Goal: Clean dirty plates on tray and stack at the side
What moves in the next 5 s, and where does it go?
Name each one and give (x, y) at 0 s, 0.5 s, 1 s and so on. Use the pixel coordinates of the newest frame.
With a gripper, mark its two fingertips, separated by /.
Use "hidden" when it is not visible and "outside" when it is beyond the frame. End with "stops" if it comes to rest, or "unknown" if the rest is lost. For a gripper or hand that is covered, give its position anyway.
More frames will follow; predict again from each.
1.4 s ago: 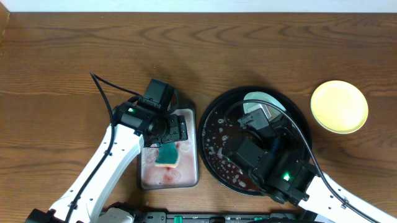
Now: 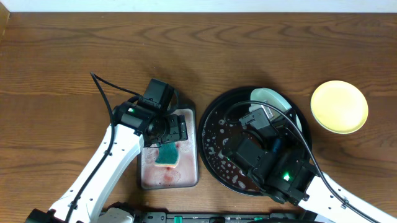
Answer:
pale green plate: (275, 113) (285, 107) (294, 101) (303, 95) (344, 105) (339, 106) stops
robot's right gripper: (291, 111)/(291, 111) (291, 111)/(291, 111) (308, 109)/(308, 109) (338, 97)/(338, 97) (370, 121)/(370, 121) (342, 95)/(354, 104) (262, 133)/(289, 115) (276, 126)/(310, 113) (276, 133)/(309, 122) (271, 132)/(303, 123) (271, 134)/(301, 125)

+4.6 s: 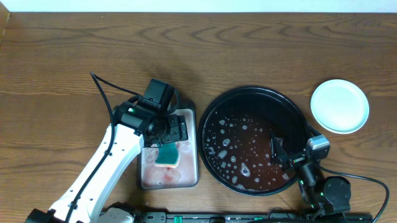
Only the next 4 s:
robot's left gripper: (158, 137)/(184, 132) (158, 137)/(184, 132) (121, 94)/(151, 90) (89, 119)/(120, 114) (102, 124)/(129, 120) (106, 129)/(132, 124) stops

